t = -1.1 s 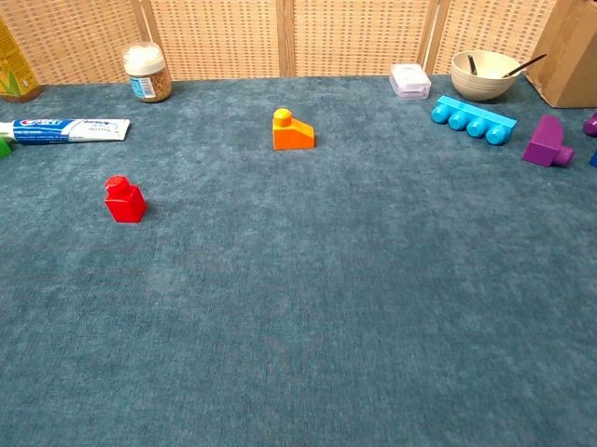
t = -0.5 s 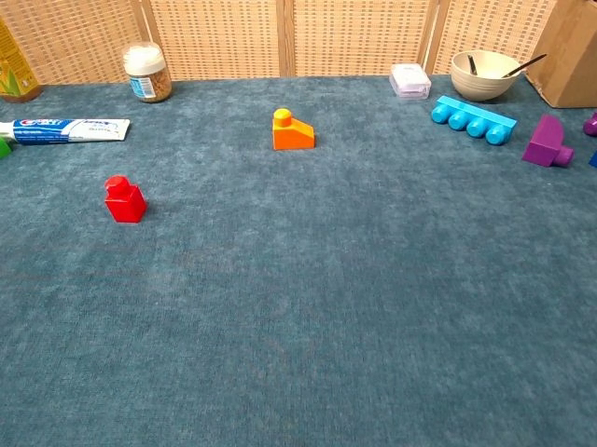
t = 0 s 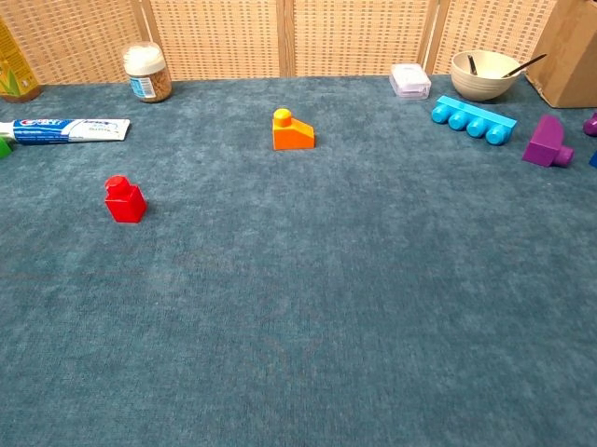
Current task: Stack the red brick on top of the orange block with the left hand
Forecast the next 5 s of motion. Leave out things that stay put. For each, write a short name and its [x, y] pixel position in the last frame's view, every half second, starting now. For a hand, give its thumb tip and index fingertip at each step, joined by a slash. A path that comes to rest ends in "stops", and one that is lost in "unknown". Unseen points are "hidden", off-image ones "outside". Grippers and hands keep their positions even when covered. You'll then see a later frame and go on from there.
red brick: [125, 200] [125, 200] [125, 200] [125, 200] [125, 201] [124, 200] [121, 166] [146, 127] [187, 96] [236, 93] [266, 92]
left robot hand: outside [7, 181]/[36, 123] [40, 196]/[68, 145] [81, 210]/[106, 167] [102, 213]/[121, 176] [115, 212]/[127, 180] [113, 178]/[124, 147] [139, 138]/[146, 105] [183, 106]/[184, 70] [234, 102]/[232, 69] [265, 101]/[262, 69]

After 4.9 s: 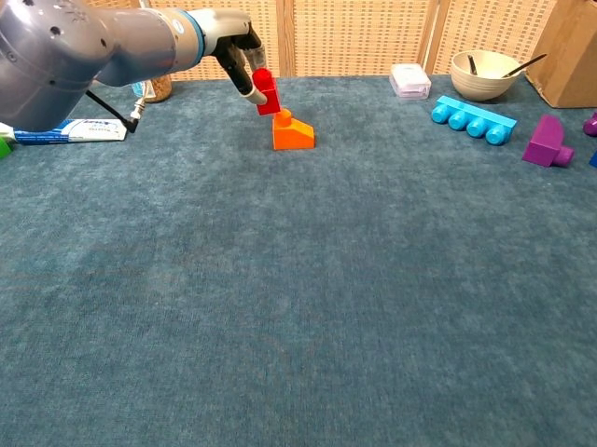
red brick: [266, 92] [271, 92] [274, 96] [278, 98] [282, 102] [278, 107] stops
left robot hand: [264, 101]/[261, 69] [269, 101]/[267, 69] [272, 105]/[269, 74] [276, 106]/[274, 75] [280, 110]/[278, 78] [275, 115]/[274, 83] [272, 117]/[272, 85] [269, 103]/[276, 76] [248, 86]/[260, 53] [97, 77]/[117, 34] outside

